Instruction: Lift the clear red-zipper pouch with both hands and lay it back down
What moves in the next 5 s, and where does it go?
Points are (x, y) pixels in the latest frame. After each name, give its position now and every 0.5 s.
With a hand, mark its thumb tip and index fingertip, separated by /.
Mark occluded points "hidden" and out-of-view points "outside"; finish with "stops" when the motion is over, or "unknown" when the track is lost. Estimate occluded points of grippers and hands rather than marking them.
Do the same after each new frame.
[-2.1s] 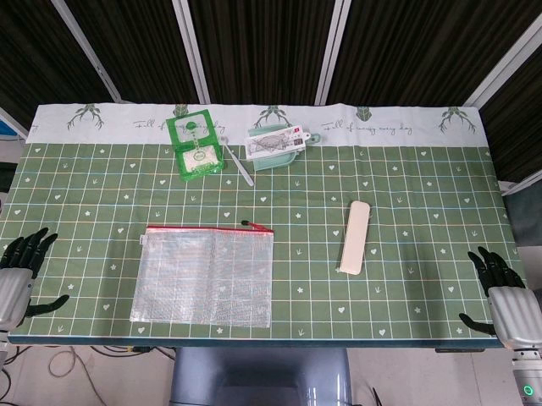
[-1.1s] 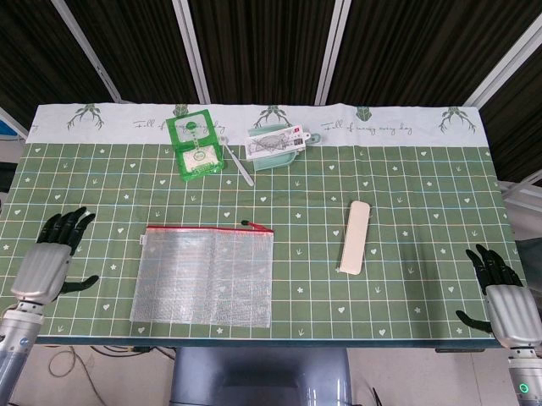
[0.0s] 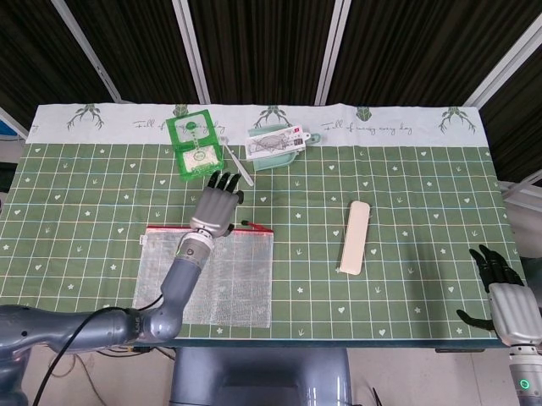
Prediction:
clear mesh pouch with red zipper: (205, 276) (205, 276) (205, 276) (205, 276) (205, 276) (205, 276) (204, 275) (206, 272) (218, 266) (227, 263) (237, 259)
left robot hand: (233, 226)/(240, 202) (246, 224)/(252, 206) (249, 224)/(255, 210) (248, 225)/(254, 213) (247, 225)/(251, 218) (248, 224)/(250, 219) (252, 220)/(255, 215) (261, 215)/(265, 208) (269, 210)/(273, 203) (275, 208)/(278, 200) (279, 204)/(283, 196)
right robot hand: (457, 311)/(470, 250) (457, 310)/(470, 249) (458, 310)/(471, 249) (458, 310)/(472, 249) (458, 310)/(471, 249) (456, 311)/(470, 250) (455, 312)/(468, 251) (442, 312)/(456, 250) (386, 287)/(399, 234) (322, 254)/(332, 216) (287, 240)/(297, 216)

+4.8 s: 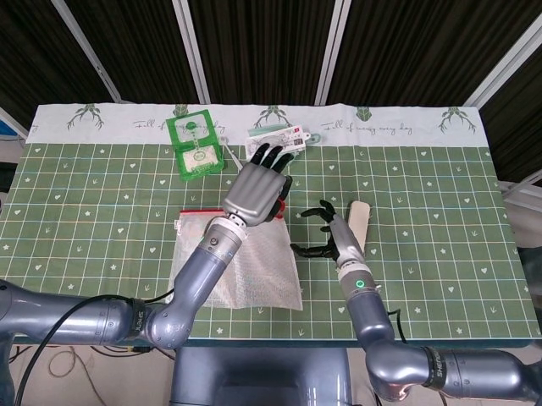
clear mesh pouch with red zipper: (235, 260) (239, 258) (240, 256) (240, 255) (240, 255) (240, 256) (241, 255) (247, 253) (258, 247) (268, 240) (270, 226)
left robot hand: (279, 205)/(282, 197) (280, 203)/(283, 196) (278, 200)/(282, 194) (278, 200)/(281, 193) (277, 199)/(280, 192) (275, 198)/(279, 191) (271, 202)/(274, 195) (259, 201)/(262, 194) (250, 196)/(252, 190) (239, 191)/(242, 184) (212, 185)/(214, 178)
right robot hand: (291, 245)/(302, 215) (282, 235)/(291, 218) (279, 227)/(287, 218) (279, 222)/(286, 216) (279, 218)/(285, 213) (281, 217)/(285, 212) (278, 216)/(283, 211) (276, 211)/(281, 206) (282, 201)/(286, 197) (293, 195)/(297, 191) (322, 195)/(327, 190)

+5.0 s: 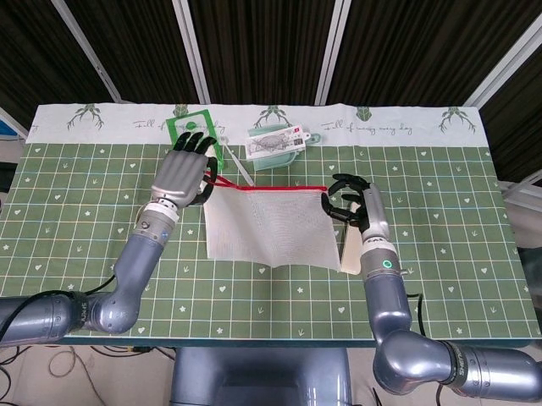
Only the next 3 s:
clear mesh pouch with red zipper: (270, 225) (266, 213) (273, 210) (273, 206) (282, 200) (278, 202) (278, 202)
left robot hand: (210, 184)/(212, 178) (171, 179)/(174, 173) (156, 179)/(158, 173) (153, 183)/(155, 175) (158, 200)/(159, 136) (134, 247)/(138, 185) (74, 296)/(73, 235)
right robot hand: (324, 195)/(329, 190) (336, 188)/(341, 185) (346, 186)/(351, 183) (345, 186)/(351, 180) (334, 207)/(370, 153) (378, 247)/(402, 184) (456, 298)/(466, 233)

